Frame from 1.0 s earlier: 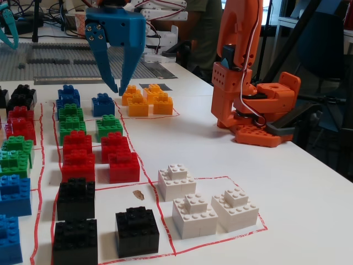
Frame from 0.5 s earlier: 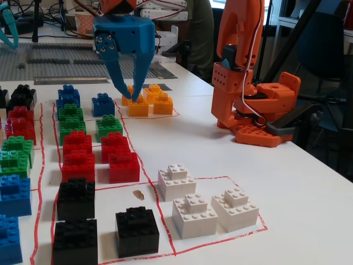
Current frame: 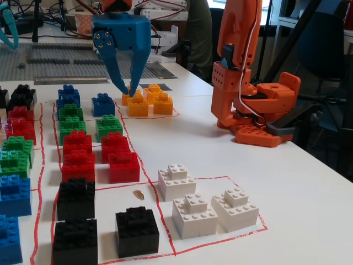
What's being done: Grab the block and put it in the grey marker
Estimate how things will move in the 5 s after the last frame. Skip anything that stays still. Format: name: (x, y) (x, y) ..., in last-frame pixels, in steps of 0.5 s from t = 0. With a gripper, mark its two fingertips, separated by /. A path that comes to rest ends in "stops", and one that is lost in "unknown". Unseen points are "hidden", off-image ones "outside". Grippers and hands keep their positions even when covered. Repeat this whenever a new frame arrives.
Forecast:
blue block: (103, 105) (103, 105) (103, 105) (103, 105) (103, 105) (105, 105) (109, 96) (113, 73) (116, 50) (134, 47) (150, 60)
gripper: (130, 97)/(130, 97) (142, 78)/(142, 78) (142, 78)/(124, 79) (121, 88)/(95, 88) (122, 94)/(95, 97) (128, 106)/(104, 110) (120, 108)/(106, 109) (123, 97)/(109, 98) (121, 54)/(107, 51) (144, 56)/(132, 54) (161, 66)/(150, 65)

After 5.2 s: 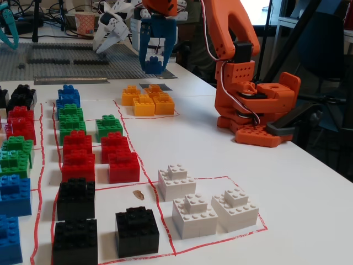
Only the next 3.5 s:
blue block: (154, 66) (157, 80) stops
gripper: (162, 71)/(151, 71) (166, 81)/(151, 80) (170, 78)/(151, 78) (146, 55)/(137, 54) (134, 76)/(132, 76) (132, 95)/(131, 95) (133, 100)/(131, 100) (133, 100)/(131, 100)

